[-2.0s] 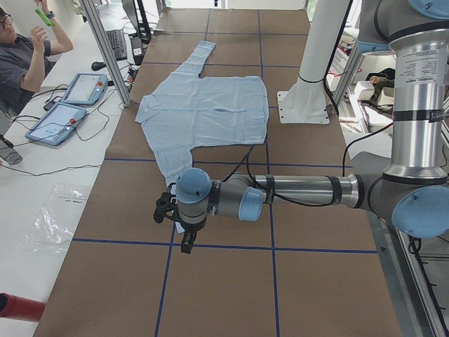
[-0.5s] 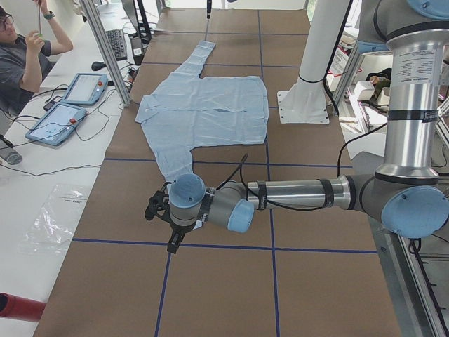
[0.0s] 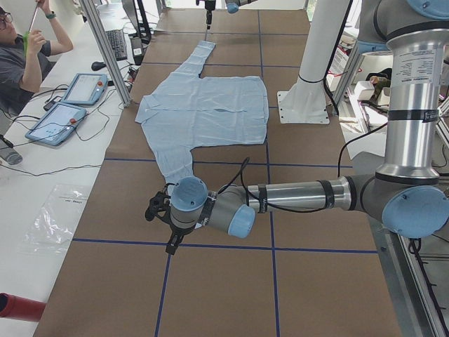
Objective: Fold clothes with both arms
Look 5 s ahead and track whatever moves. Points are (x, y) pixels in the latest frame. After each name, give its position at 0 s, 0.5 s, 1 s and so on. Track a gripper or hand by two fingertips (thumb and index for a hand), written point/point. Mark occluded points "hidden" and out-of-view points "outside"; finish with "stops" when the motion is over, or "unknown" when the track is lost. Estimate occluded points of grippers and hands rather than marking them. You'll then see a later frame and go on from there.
green-tipped reacher stick: (32, 24) (38, 17) (42, 12) hidden hidden (59, 21) (56, 19) (52, 16) (51, 12) stops
hand on the left: (34, 31)/(40, 31) (35, 30)/(41, 32) (37, 32)/(43, 35) (41, 39)/(47, 43) (46, 39)/(52, 44) (51, 38)/(57, 43) (48, 34)/(54, 37) (40, 30)/(45, 29) (50, 34)/(55, 34) (60, 39)/(65, 40) (59, 43)/(64, 46)
hand on the right: (38, 4)/(37, 0) (43, 3)/(41, 0) (46, 2)/(45, 0) (48, 2)/(48, 0) outside outside outside outside outside (58, 2)/(60, 0) outside
robot's right gripper: (209, 31)/(208, 26) (211, 42)/(209, 36) (212, 45)/(210, 40) (211, 45)/(210, 43) (209, 43)/(209, 43) (209, 44)/(209, 43) (210, 45)/(209, 40) (211, 45)/(210, 41) (211, 45)/(211, 43) (209, 42)/(209, 42) (201, 36)/(200, 36)

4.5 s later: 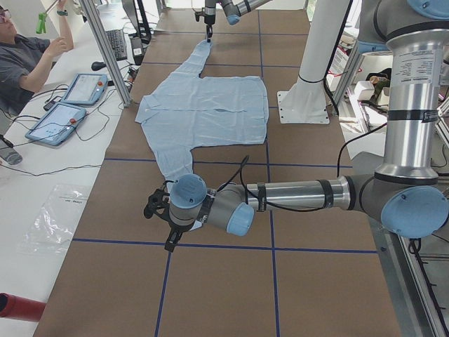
green-tipped reacher stick: (50, 9) (51, 10) (52, 12) (53, 13) (54, 14) (55, 14) (57, 15) (58, 15) (56, 17) (54, 19) (53, 19)
hand on the left: (60, 39)/(65, 39) (59, 43)/(64, 46) (58, 47)/(64, 52) (57, 47)/(63, 54) (56, 36)/(61, 42) (59, 37)/(64, 41) (64, 43)/(70, 46) (69, 50)/(76, 51) (57, 43)/(64, 45) (45, 36)/(52, 38) (40, 32)/(47, 35)
robot's left gripper: (173, 245)/(185, 221) (173, 246)/(185, 222) (174, 247)/(185, 223) (175, 249)/(186, 225) (176, 250)/(187, 226) (175, 250)/(186, 226) (174, 250)/(185, 226) (173, 244)/(181, 219) (185, 234)/(187, 211) (196, 226)/(194, 205) (199, 229)/(196, 213)
robot's right gripper: (209, 43)/(209, 43) (202, 36)/(201, 36) (188, 46)/(188, 46) (183, 68)/(183, 68) (184, 88)/(184, 88) (186, 103)/(186, 103) (188, 111)/(185, 105) (191, 103)/(190, 94) (198, 78)/(197, 70) (203, 67)/(201, 60) (203, 67)/(201, 59)

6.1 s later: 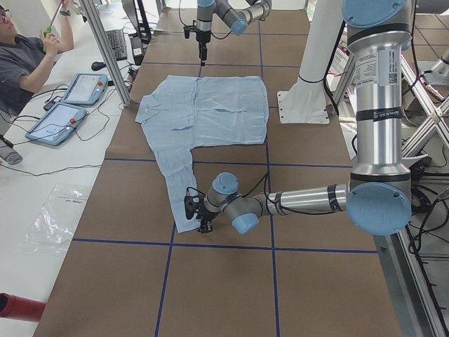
light blue shirt: (199, 123) (200, 124) (200, 124) (201, 121) (201, 118) (202, 115) (203, 114) stops
green-tipped reacher stick: (54, 18) (57, 17) (59, 17) (53, 20) (55, 13) (58, 6) (58, 7) (58, 9) (57, 11) (55, 14) (53, 17)
hand on the left: (42, 33)/(53, 34) (55, 46)/(63, 50) (64, 55)/(70, 62) (48, 40)/(55, 42) (56, 46)/(63, 50) (65, 54)/(72, 61) (64, 52)/(70, 59) (63, 50)/(69, 56) (56, 46)/(62, 50) (46, 41)/(53, 43) (36, 36)/(44, 35)
robot's left gripper: (200, 231)/(198, 219) (200, 229)/(199, 219) (199, 221)/(199, 221) (196, 189)/(196, 188) (180, 127)/(180, 127) (173, 82)/(172, 82) (183, 73)/(183, 73) (194, 81)/(194, 81) (204, 84)/(201, 79) (203, 86)/(196, 74) (210, 99)/(205, 86)
robot's right gripper: (203, 66)/(201, 59) (203, 67)/(201, 59) (203, 66)/(201, 59) (206, 64)/(204, 57) (210, 60)/(209, 53) (216, 56)/(214, 48) (217, 55)/(216, 48) (217, 55)/(216, 48) (217, 55)/(216, 48) (220, 53)/(219, 46) (224, 59)/(224, 51)

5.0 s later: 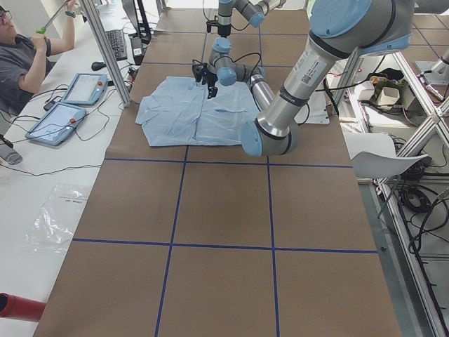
green-tipped reacher stick: (53, 17) (56, 20) (58, 22) (53, 22) (48, 23) (47, 33) (36, 26) (34, 32) (32, 41) (30, 50) (31, 54)
hand on the left: (36, 36)/(44, 35) (53, 47)/(58, 50) (66, 57)/(70, 62) (47, 49)/(53, 53) (34, 46)/(41, 50) (41, 62)/(48, 64) (36, 65)/(43, 65) (34, 67)/(42, 69) (37, 73)/(45, 75) (45, 80)/(52, 82) (46, 80)/(54, 83)
hand on the right: (66, 4)/(69, 0) (64, 3)/(67, 0) (63, 3)/(65, 0) (62, 3)/(64, 0) (60, 3)/(62, 0) (52, 2)/(52, 0) (45, 3)/(44, 0) (35, 5)/(32, 1) (24, 14)/(19, 9) (15, 28)/(10, 23) (15, 32)/(9, 26)
robot's left gripper: (210, 100)/(206, 86) (224, 104)/(220, 90) (227, 105)/(224, 91) (228, 104)/(225, 90) (229, 104)/(226, 89) (229, 103)/(226, 89) (229, 103)/(226, 89) (230, 106)/(227, 92) (250, 121)/(245, 108) (264, 136)/(259, 124) (263, 144)/(258, 133)
robot's right gripper: (225, 59)/(224, 52) (236, 72)/(235, 65) (248, 81)/(246, 73) (251, 80)/(249, 72) (252, 80)/(251, 73) (255, 80)/(254, 75) (255, 80)/(255, 77) stops

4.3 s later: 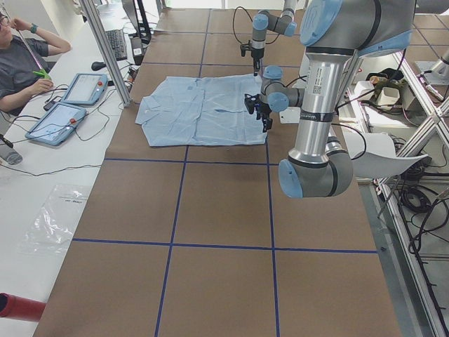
hand on the right: (15, 27)/(10, 22) (15, 31)/(9, 25) (15, 33)/(8, 26) (14, 33)/(8, 25) (14, 33)/(7, 25) (13, 33)/(7, 25) (14, 33)/(8, 25) (15, 34)/(9, 26) (14, 35)/(8, 27) (11, 36)/(5, 29) (8, 38)/(1, 31)
robot's left gripper: (263, 130)/(257, 118) (263, 142)/(258, 131) (262, 146)/(258, 136) (262, 142)/(259, 133) (262, 143)/(259, 134) (262, 145)/(259, 136) (262, 142)/(260, 138) (261, 138)/(261, 138) (260, 132)/(260, 132) (253, 132)/(253, 132) (247, 128)/(247, 128)
robot's right gripper: (255, 76)/(255, 76) (255, 76)/(255, 76) (255, 76)/(255, 76) (255, 76)/(255, 76) (254, 76)/(254, 76) (254, 76)/(254, 76) (254, 76)/(254, 76) (253, 75)/(253, 75) (249, 72)/(249, 72) (245, 68)/(245, 68) (242, 66)/(242, 66)

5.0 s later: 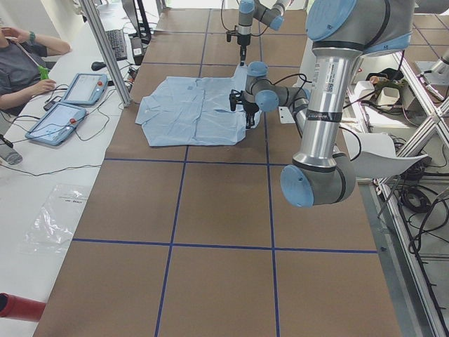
light blue shirt: (201, 110) (201, 110) (200, 110) (199, 110) (195, 110) (191, 110) (186, 110) (181, 110) (179, 111) stops
robot's left gripper: (247, 128)/(247, 128) (246, 128)/(246, 128) (248, 128)/(248, 128) (248, 126)/(248, 125) (243, 122)/(243, 121) (226, 118)/(226, 118) (206, 115)/(206, 115) (191, 120)/(191, 119) (175, 124)/(175, 124) (168, 130)/(168, 130) (167, 132)/(167, 131)
robot's right gripper: (242, 66)/(242, 66) (240, 63)/(240, 63) (238, 61)/(238, 61) (237, 59)/(237, 59) (231, 58)/(231, 58) (217, 60)/(217, 60) (201, 57)/(201, 57) (188, 59)/(188, 59) (180, 61)/(180, 61) (178, 64)/(178, 64) (178, 65)/(178, 65)

